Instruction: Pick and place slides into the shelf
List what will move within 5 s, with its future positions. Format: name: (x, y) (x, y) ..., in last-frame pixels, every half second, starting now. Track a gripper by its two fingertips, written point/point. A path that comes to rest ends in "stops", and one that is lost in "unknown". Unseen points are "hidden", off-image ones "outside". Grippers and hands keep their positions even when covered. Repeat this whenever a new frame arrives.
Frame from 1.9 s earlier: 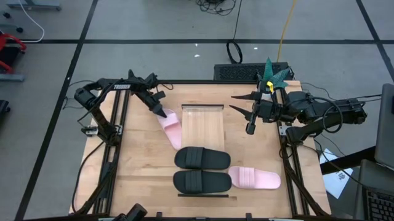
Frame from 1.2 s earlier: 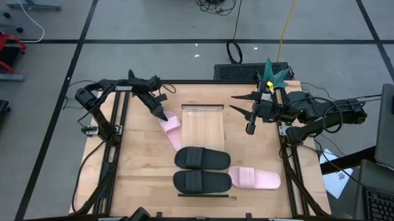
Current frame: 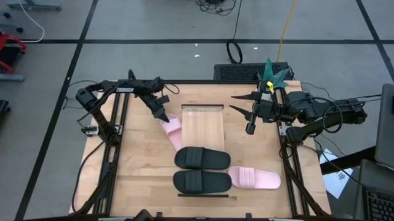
pink slide sandal: (172, 132) (168, 127) (160, 108) (148, 78) (150, 70) (174, 76) (198, 91) (205, 103) (207, 113) stops
robot's left gripper: (168, 122)/(168, 122) (160, 116)/(160, 116) (151, 103)/(151, 103) (139, 79)/(139, 79) (129, 66)/(129, 66) (158, 76)/(158, 76) (186, 89)/(186, 89) (195, 105)/(195, 105) (198, 112)/(198, 112) (196, 114)/(196, 114) (193, 113)/(193, 113)
robot's right gripper: (230, 104)/(232, 97) (230, 104)/(232, 97) (230, 104)/(232, 97) (231, 103)/(233, 96) (238, 86)/(242, 79) (247, 71)/(253, 65) (273, 50)/(281, 46) (280, 48)/(288, 43) (278, 49)/(286, 45) stops

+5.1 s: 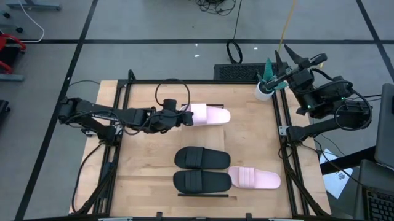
robot's left gripper: (192, 112)/(192, 112) (190, 112)/(190, 112) (189, 111)/(189, 111) (190, 114)/(190, 114) (189, 115)/(189, 115) (189, 116)/(189, 116) (189, 116)/(190, 116) (187, 116)/(190, 116) (184, 113)/(189, 113) (168, 112)/(172, 112) (151, 114)/(155, 115)
robot's right gripper: (276, 50)/(284, 45) (275, 51)/(283, 46) (275, 51)/(283, 46) (275, 51)/(283, 46) (275, 51)/(283, 46) (275, 51)/(282, 46) (273, 52)/(281, 47) (273, 52)/(281, 47) (273, 52)/(281, 47) (268, 57)/(275, 51) (266, 85)/(272, 80)

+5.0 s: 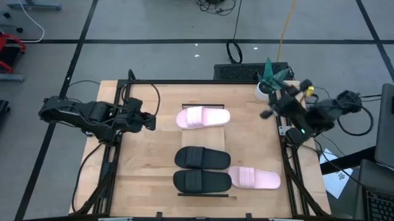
robot's left gripper: (151, 114)/(155, 115) (148, 115)/(152, 117) (145, 116)/(150, 119) stops
robot's right gripper: (266, 85)/(272, 80) (258, 117)/(263, 111) (266, 140)/(268, 134) (264, 155)/(265, 149) (259, 170)/(259, 167) (254, 167)/(254, 166) (263, 164)/(262, 162) (264, 169)/(263, 167) (269, 178)/(268, 177) (266, 175)/(265, 175) (257, 161)/(256, 162)

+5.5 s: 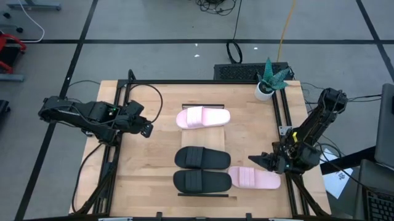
robot's right gripper: (250, 158)/(249, 157) (261, 137)/(261, 133) (271, 127)/(273, 123) (268, 137)/(267, 135) (260, 154)/(258, 155) (260, 156)/(259, 158) (257, 156)/(256, 159) (253, 142)/(252, 142) (260, 114)/(262, 108) (275, 97)/(278, 93) (264, 114)/(267, 109)

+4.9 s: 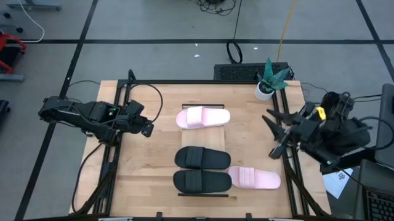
robot's right gripper: (264, 115)/(267, 110) (298, 106)/(301, 98) (274, 130)/(272, 122) (251, 147)/(249, 142) (258, 154)/(258, 151) (258, 165)/(259, 163) (258, 179)/(259, 178) (256, 180)/(258, 180) (254, 180)/(256, 179) stops

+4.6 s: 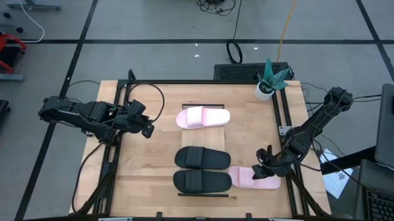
pink slide sandal: (254, 178) (254, 178) (254, 178) (254, 178) (257, 179) (263, 173) (257, 145) (243, 143) (230, 140) (218, 136) (212, 135)
robot's right gripper: (253, 180)/(255, 179) (251, 179)/(255, 178) (248, 177)/(251, 177) (249, 179)/(249, 179) (255, 178)/(255, 178) (266, 171)/(266, 171) (262, 146)/(262, 146) (254, 139)/(254, 139) (230, 137)/(230, 137) (217, 127)/(217, 127) (209, 127)/(209, 127)

